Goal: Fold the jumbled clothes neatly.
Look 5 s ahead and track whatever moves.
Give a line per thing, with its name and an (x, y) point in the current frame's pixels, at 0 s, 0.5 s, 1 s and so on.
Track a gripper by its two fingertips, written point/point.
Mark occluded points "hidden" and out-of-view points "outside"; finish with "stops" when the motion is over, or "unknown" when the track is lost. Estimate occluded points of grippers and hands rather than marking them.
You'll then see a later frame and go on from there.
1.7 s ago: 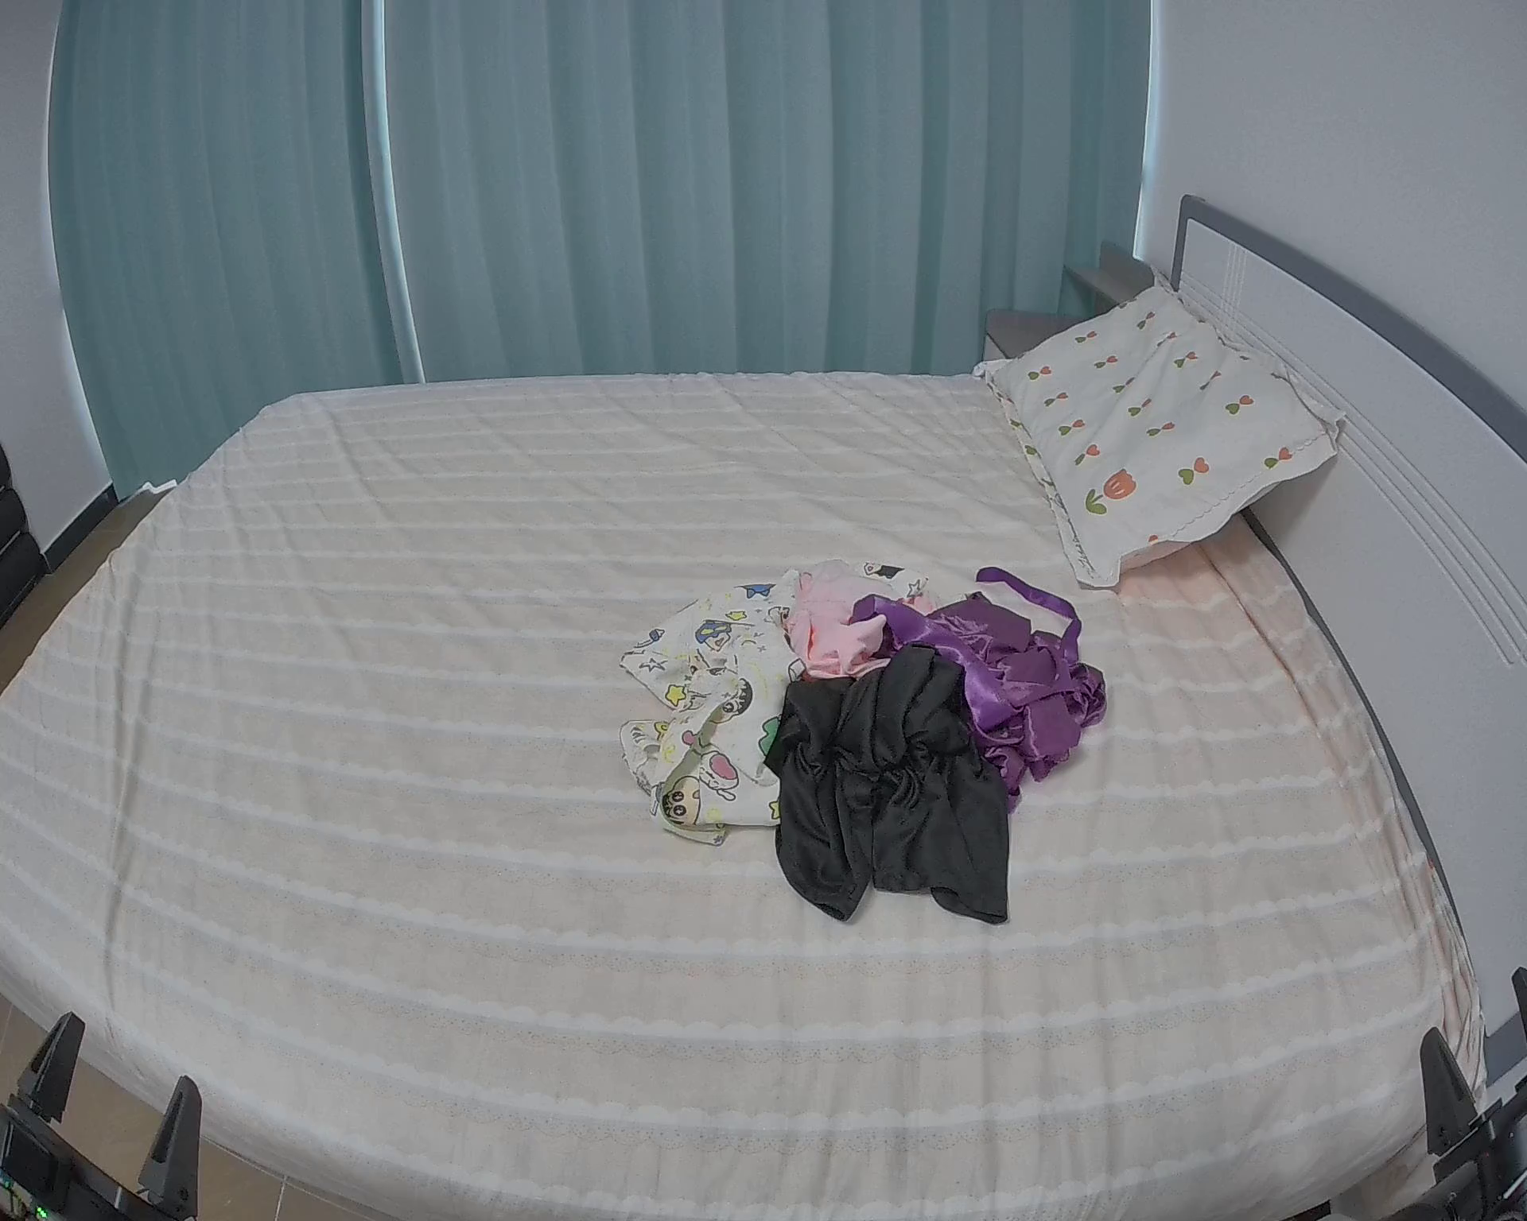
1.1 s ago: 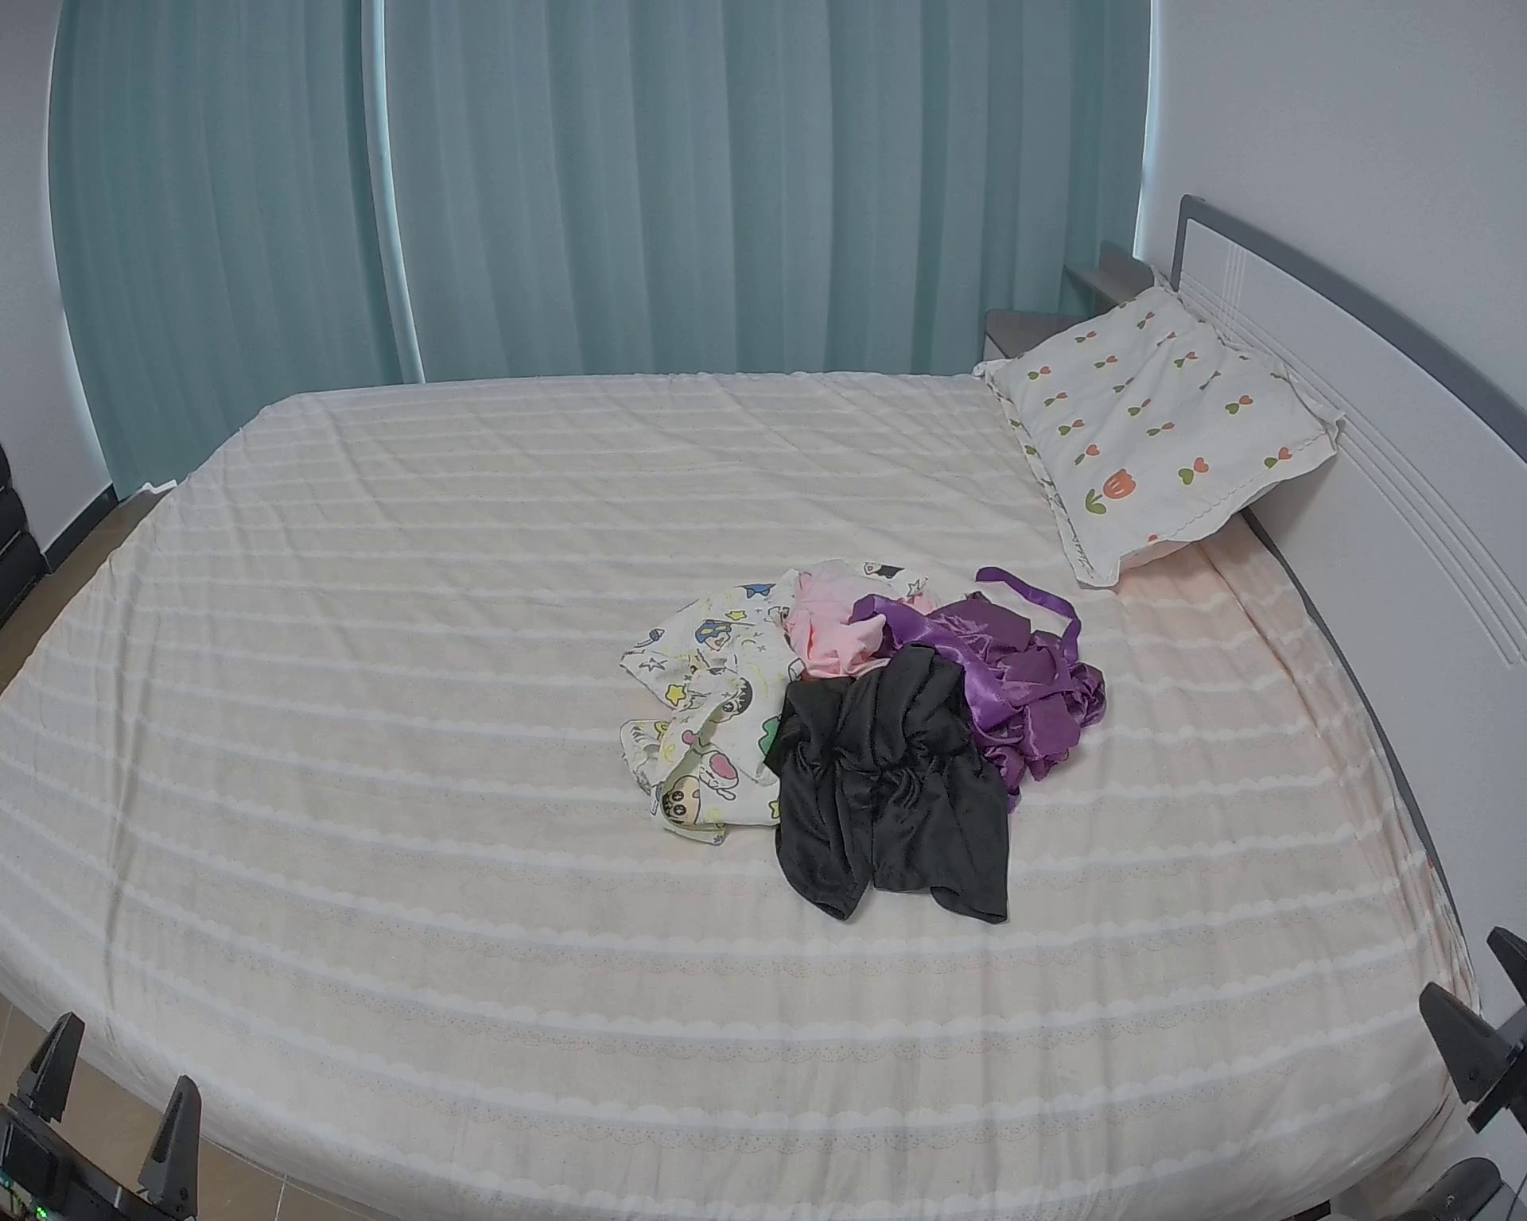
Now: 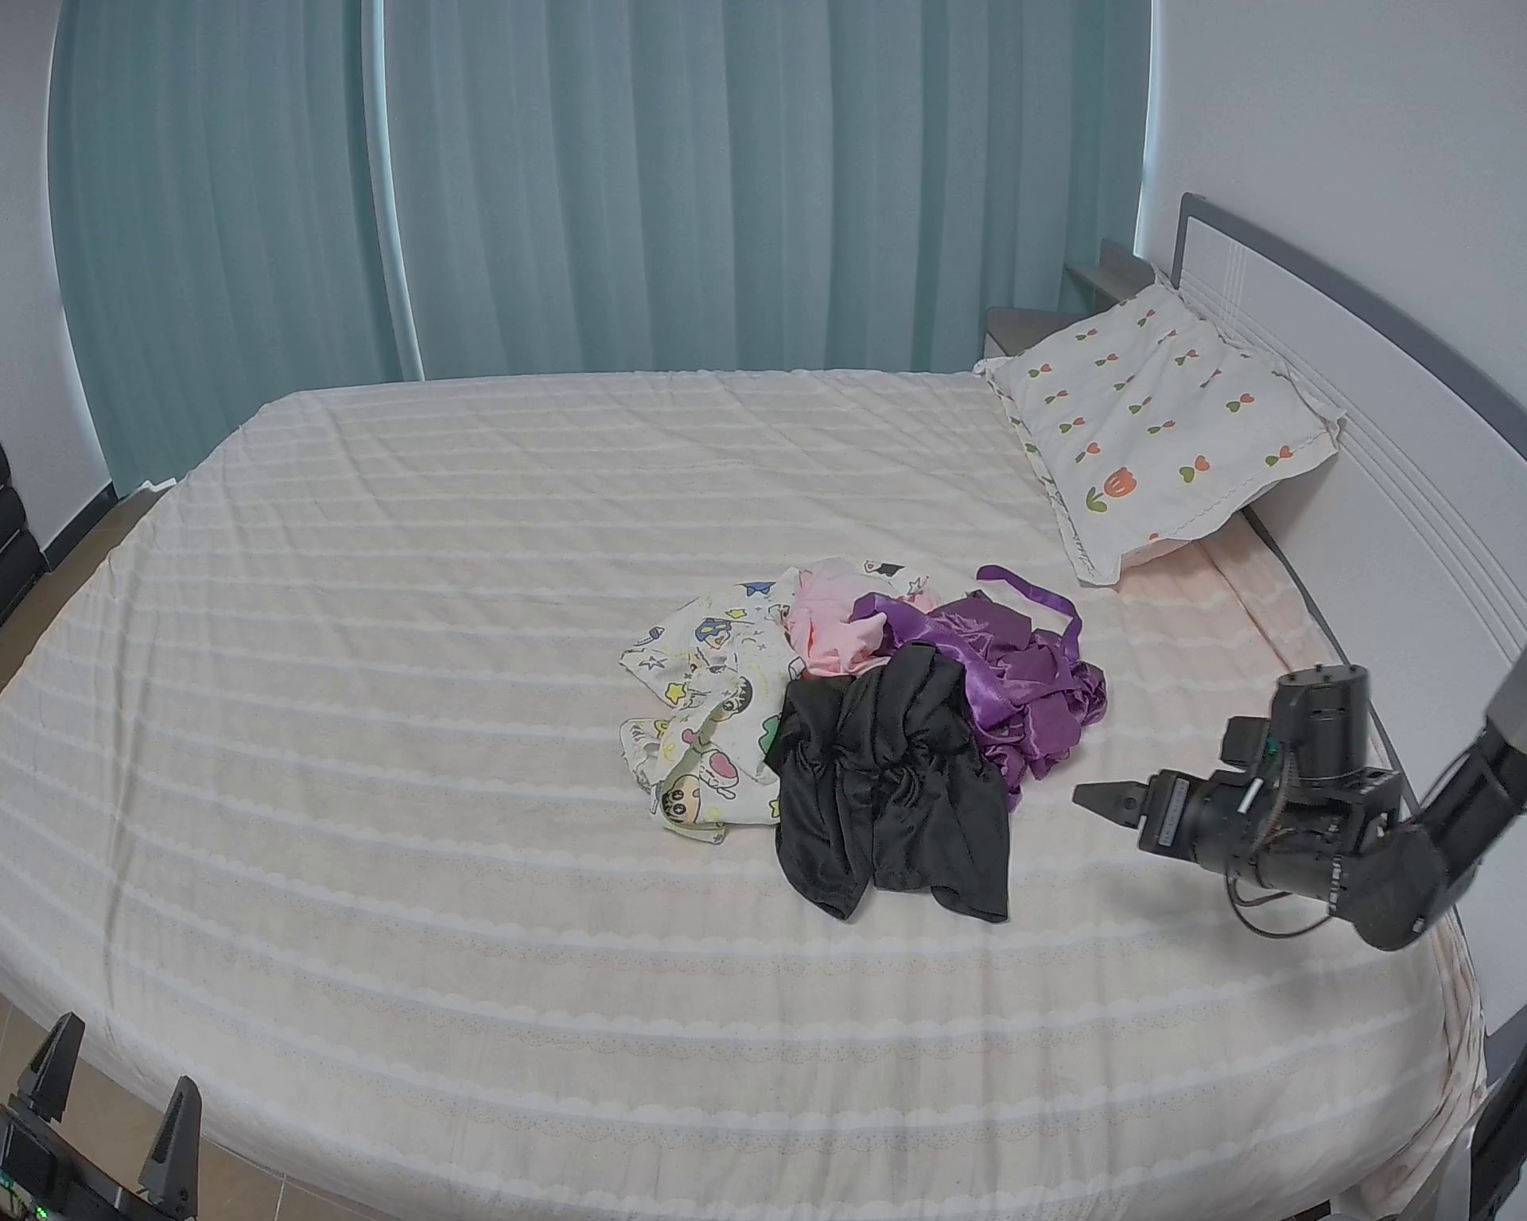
black T-shirt: (890, 782) (890, 782) (890, 782) (888, 782) (884, 785) (887, 798) (898, 819) (903, 842) (902, 861) (903, 854) (908, 817)
robot's left gripper: (77, 1018)/(186, 1079) (78, 1019)/(184, 1078) (4, 952)/(82, 1001) (40, 941)/(123, 996) (162, 971)/(249, 1056) (326, 958)/(421, 1028) (534, 963)/(663, 1007) (647, 929)/(781, 956) (674, 927)/(799, 953) (665, 879)/(777, 897) (732, 878)/(774, 885)
robot's right gripper: (1080, 794)/(1165, 817) (974, 811)/(1059, 837) (931, 838)/(1017, 860) (936, 864)/(942, 865) (955, 864)/(960, 866) (971, 867)/(976, 869) (962, 865)/(967, 866) (965, 877)/(969, 876) (1000, 840)/(1002, 839) (992, 836)/(995, 835) (975, 834)/(978, 833)

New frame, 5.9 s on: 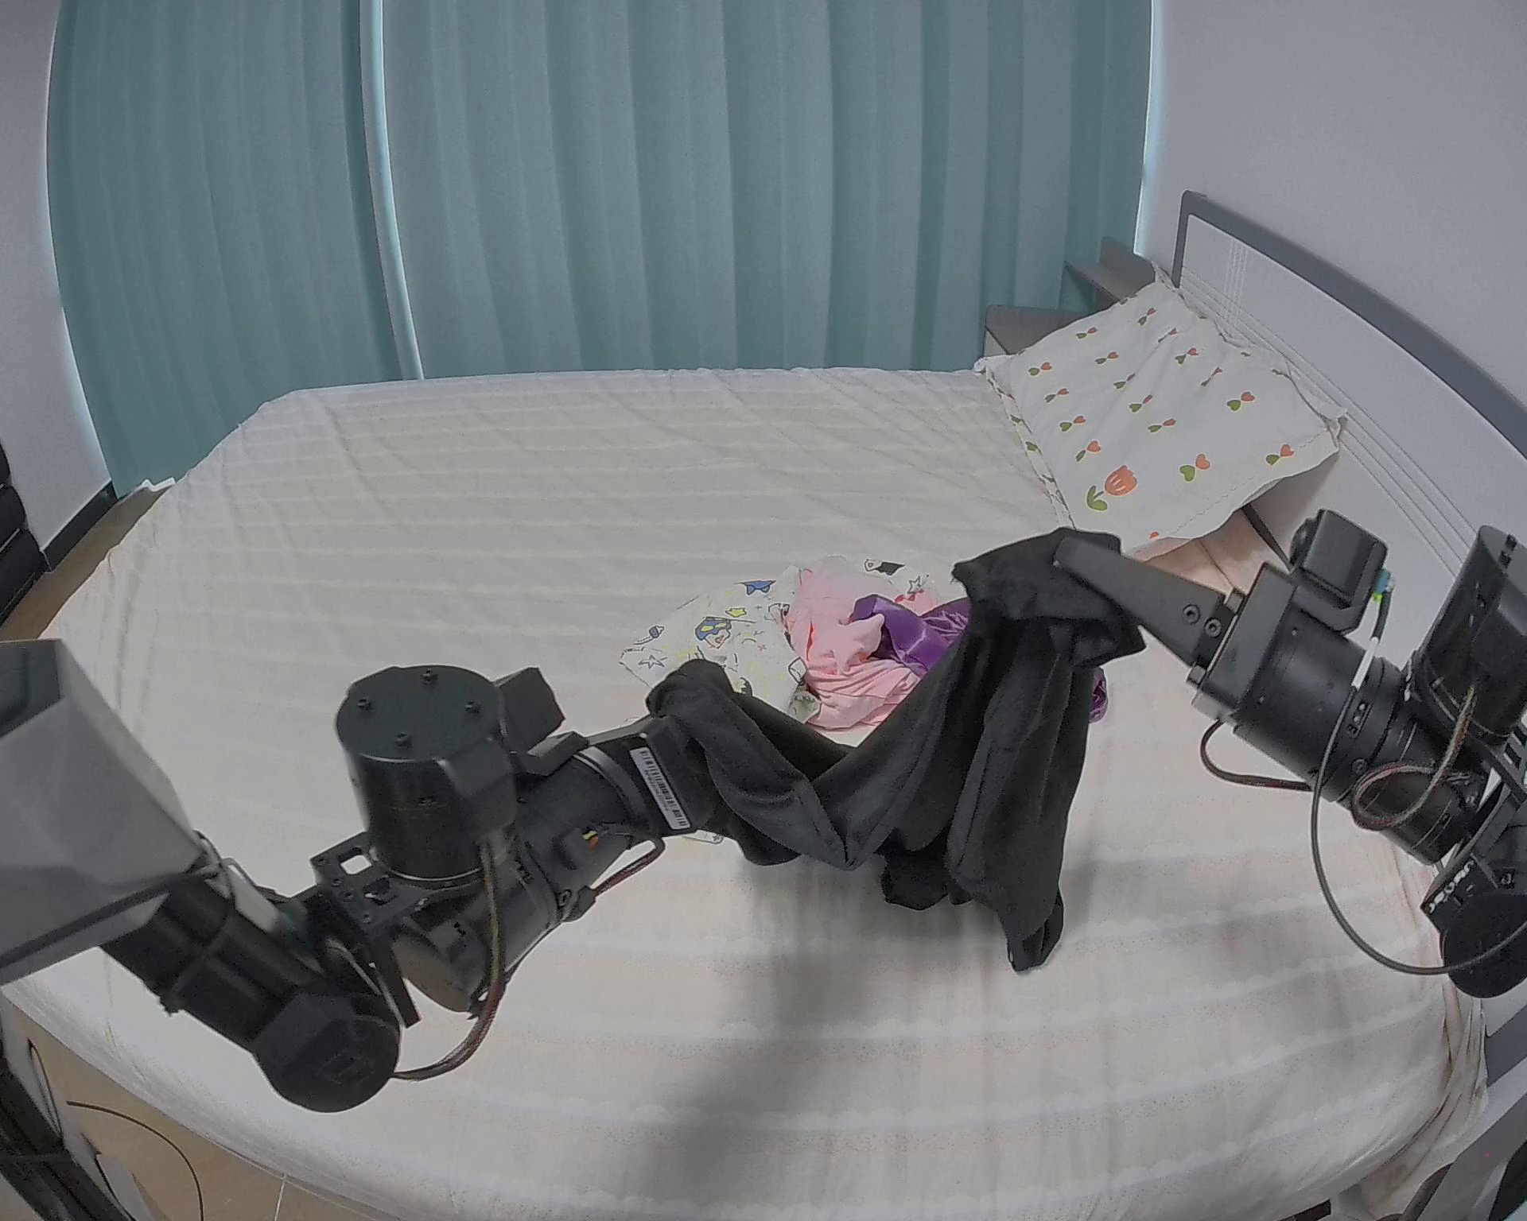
black T-shirt: (916, 751) (902, 820) (899, 863) (887, 842) (883, 832) (897, 835) (907, 837) (911, 851) (911, 858) (918, 862) (928, 866)
robot's left gripper: (679, 711)/(688, 709) (635, 752)/(643, 748) (642, 810)/(650, 807) (618, 791)/(626, 788) (601, 764)/(608, 760) (597, 748)/(604, 744) (596, 748)/(603, 744) (593, 746)/(600, 741) (593, 748)/(600, 744) (593, 749)/(600, 745) (615, 761)/(623, 757)
robot's right gripper: (1069, 547)/(1071, 551) (1098, 657)/(1100, 660) (1098, 742)/(1100, 745) (1097, 745)/(1099, 748) (1106, 732)/(1108, 735) (1110, 724)/(1111, 727) (1101, 725)/(1103, 728) (1085, 741)/(1087, 743) (1082, 743)/(1084, 746) (1083, 743)/(1085, 746) (1126, 739)/(1128, 742)

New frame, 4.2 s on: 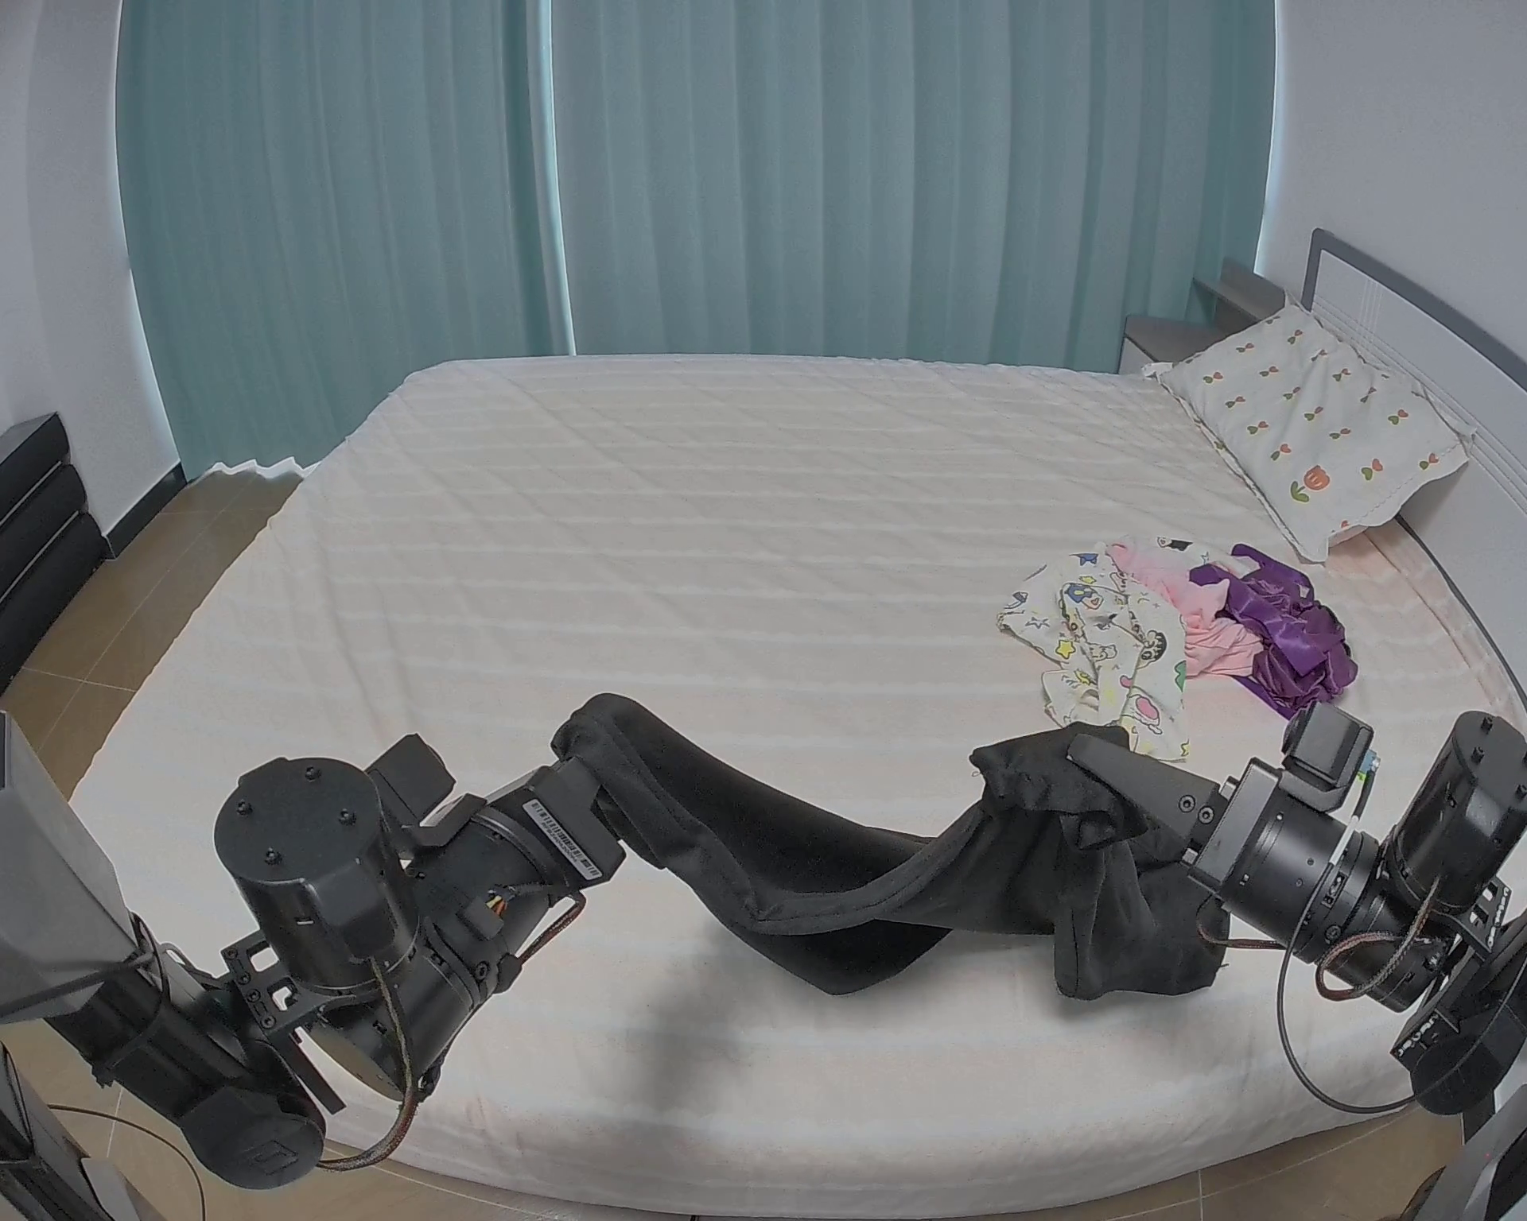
black T-shirt: (914, 861) (921, 863) (933, 867) (970, 855) (1009, 733) (931, 704) (907, 754) (895, 851) (888, 909) (885, 932) (885, 932)
robot's left gripper: (593, 748)/(600, 744) (593, 748)/(600, 744) (643, 789)/(651, 785) (637, 766)/(645, 762) (591, 629)/(600, 624) (587, 531)/(595, 526) (634, 558)/(641, 554) (659, 637)/(665, 634) (569, 671)/(660, 628) (511, 673)/(602, 639) (490, 816)/(583, 780)
robot's right gripper: (1082, 743)/(1084, 745) (1103, 715)/(1105, 718) (1154, 766)/(1155, 769) (1320, 736)/(1316, 738) (1462, 268)/(1457, 277) (1240, 308)/(1241, 314) (1183, 382)/(1185, 387) (1136, 513)/(1139, 517) (1097, 573)/(1153, 633) (1101, 664)/(1160, 716) (1122, 781)/(1180, 825)

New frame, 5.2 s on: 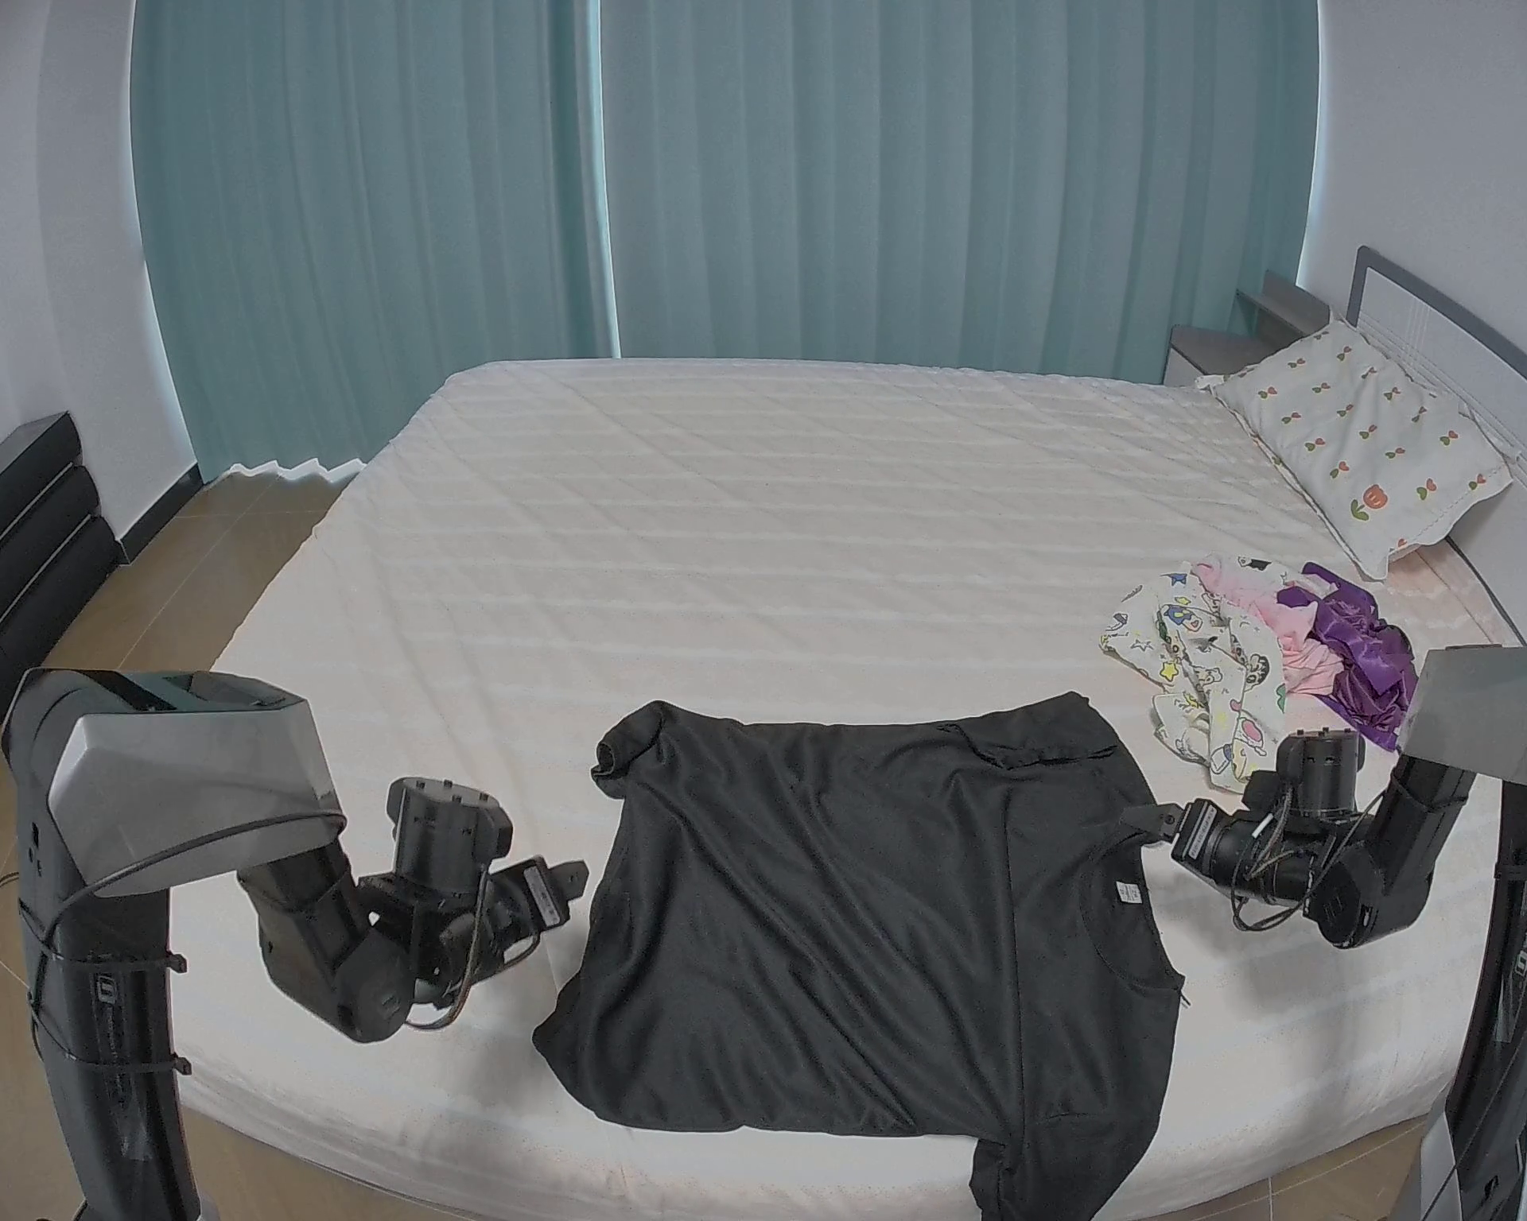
black T-shirt: (885, 932) (885, 932) (879, 933) (872, 934) (868, 935) (868, 935) (873, 935) (881, 932) (885, 932) (885, 926) (881, 892)
robot's left gripper: (481, 901)/(577, 866) (518, 1012)/(614, 970) (530, 1035)/(595, 1009) (529, 1063)/(535, 1062) (446, 1088)/(552, 1067) (424, 1039)/(523, 1003) (422, 1038)/(521, 1001) (443, 1064)/(544, 1031) (468, 1077)/(569, 1044) (481, 1079)/(580, 1040) (500, 1065)/(593, 1020)
robot's right gripper: (1127, 815)/(1185, 857) (1135, 871)/(1194, 911) (1136, 873)/(1193, 916) (1137, 874)/(1194, 917) (1120, 862)/(1177, 903) (1114, 887)/(1166, 912) (1166, 893)/(1169, 894) (1221, 871)/(1225, 872) (1204, 842)/(1258, 866) (1206, 890)/(1265, 922) (1193, 974)/(1250, 1003)

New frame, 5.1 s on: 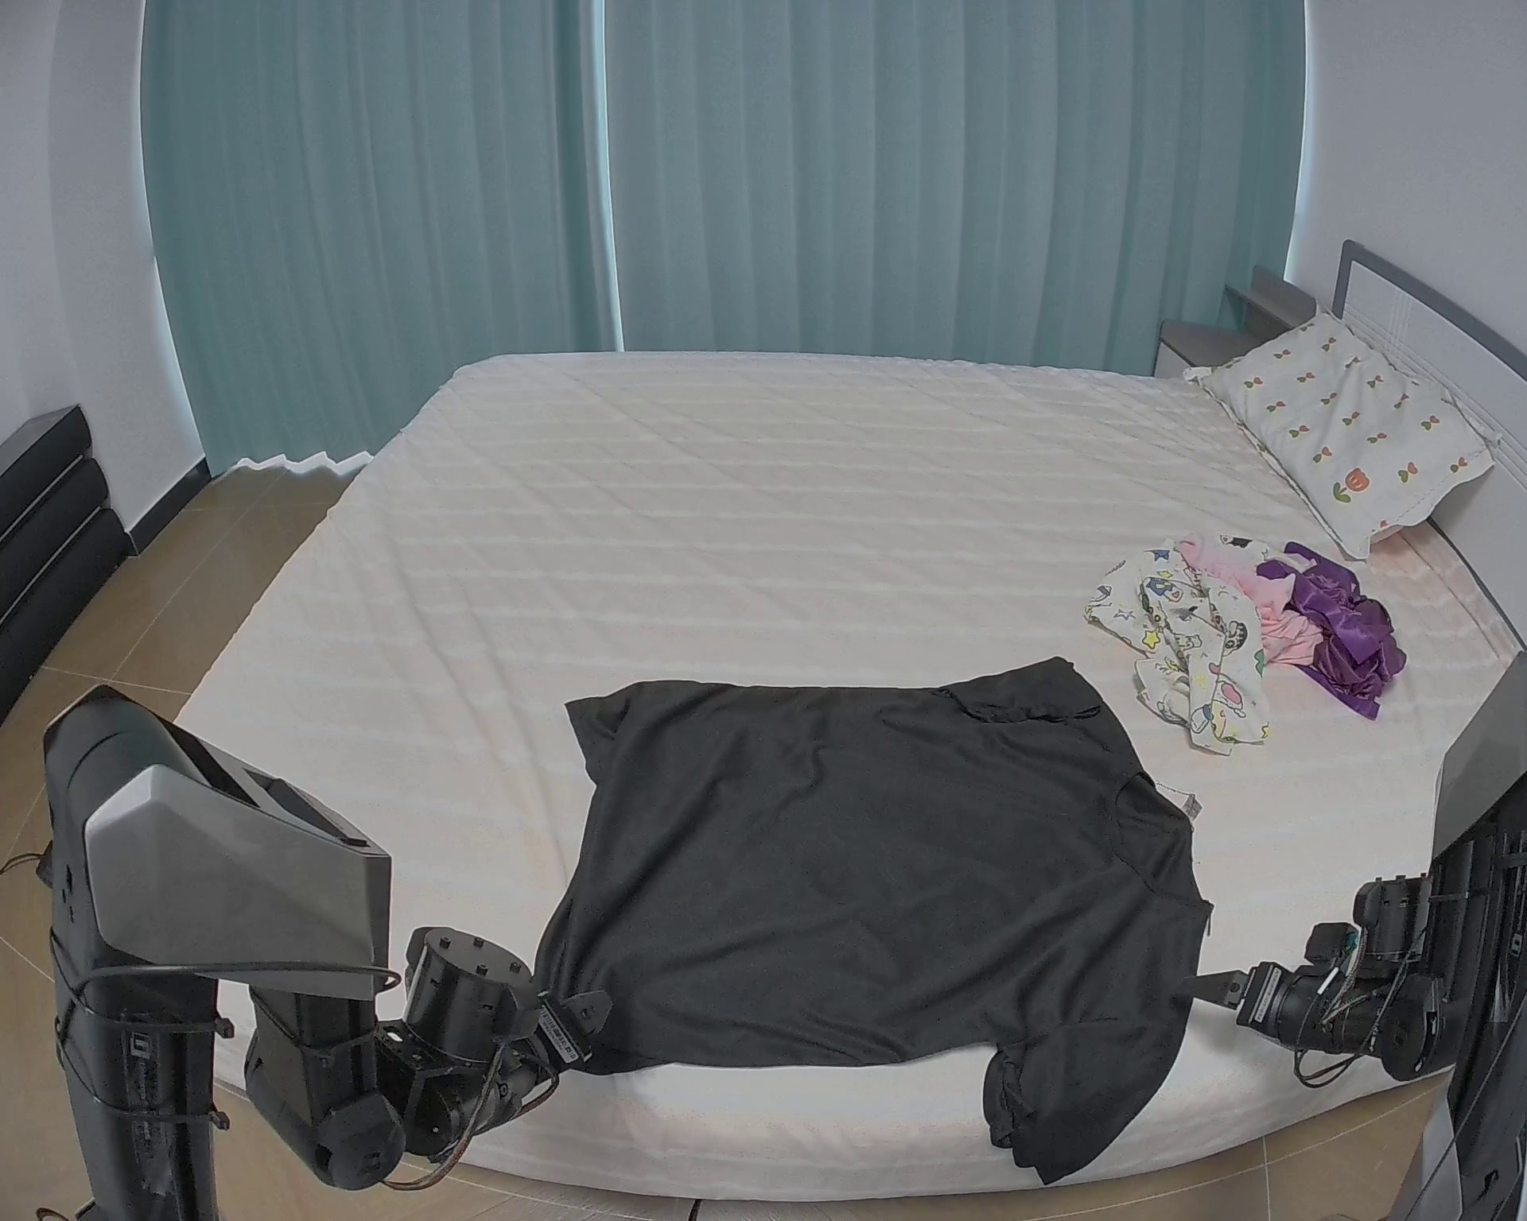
black T-shirt: (880, 882) (880, 882) (882, 883) (890, 891) (903, 911) (900, 918) (900, 928) (901, 953) (885, 968) (849, 968) (845, 981)
robot's left gripper: (508, 1048)/(600, 1000) (535, 1031)/(587, 1006) (552, 1030)/(557, 1027) (535, 1055)/(540, 1053) (543, 1094)/(549, 1092) (494, 1103)/(599, 1076) (462, 973)/(560, 926) (473, 890)/(566, 834) (499, 903)/(586, 841) (495, 902)/(581, 840) (472, 878)/(554, 812)
robot's right gripper: (1185, 986)/(1243, 1015) (1145, 991)/(1209, 1016) (1161, 992)/(1169, 995) (1225, 990)/(1229, 991) (1259, 999)/(1263, 999) (1223, 984)/(1291, 988) (1227, 903)/(1282, 932) (1218, 865)/(1266, 903) (1206, 872)/(1255, 910) (1204, 875)/(1252, 913) (1196, 883)/(1246, 920)

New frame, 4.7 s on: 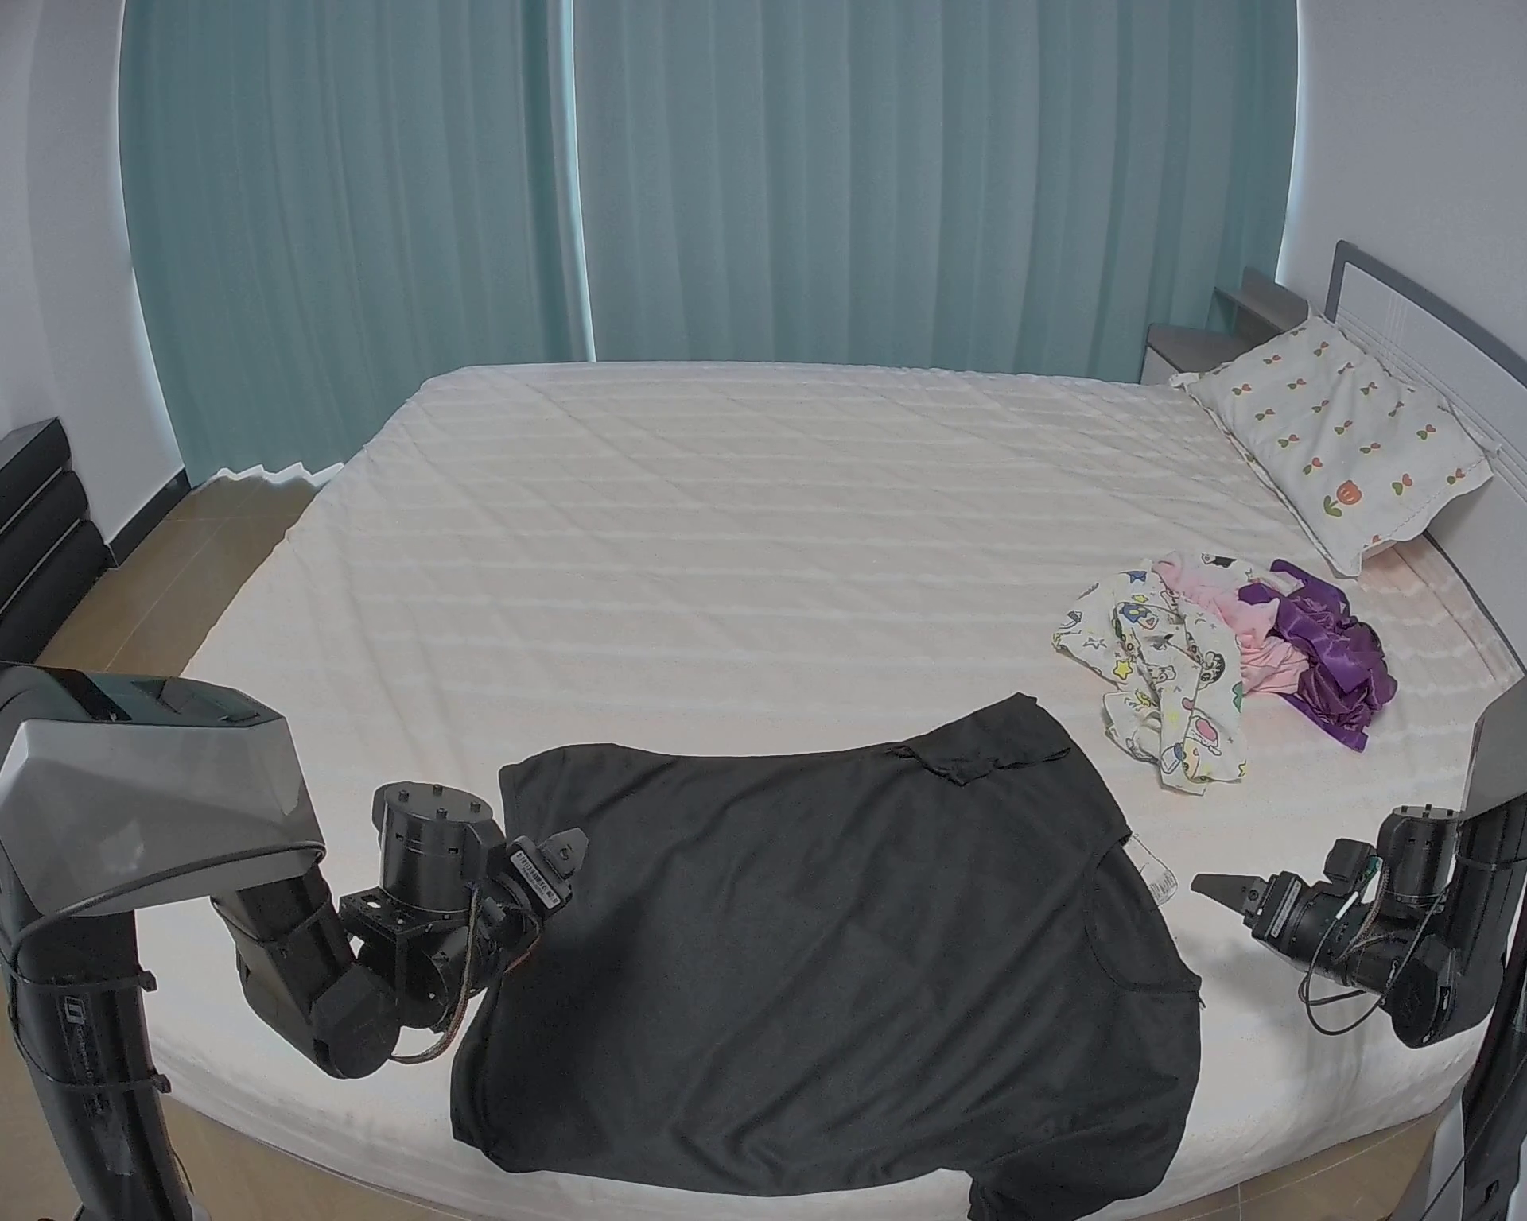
black T-shirt: (845, 968) (845, 993) (845, 1009) (844, 1008) (837, 1004) (837, 1005) (837, 1006) (837, 1028) stops
robot's left gripper: (489, 901)/(574, 838) (460, 853)/(538, 787) (486, 823)/(563, 764) (485, 820)/(545, 775) (477, 760)/(481, 757) (439, 774)/(506, 731) (401, 818)/(470, 755) (396, 871)/(457, 796) (398, 889)/(459, 815) (400, 899)/(462, 826) (400, 903)/(462, 830)
robot's right gripper: (1199, 880)/(1249, 917) (1195, 883)/(1245, 921) (1193, 888)/(1243, 925) (1192, 891)/(1242, 928) (1191, 886)/(1242, 924) (1181, 804)/(1226, 850) (1067, 710)/(1120, 770) (976, 735)/(1039, 794) (972, 755)/(1037, 814) (964, 779)/(1033, 835) (947, 720)/(1013, 776)

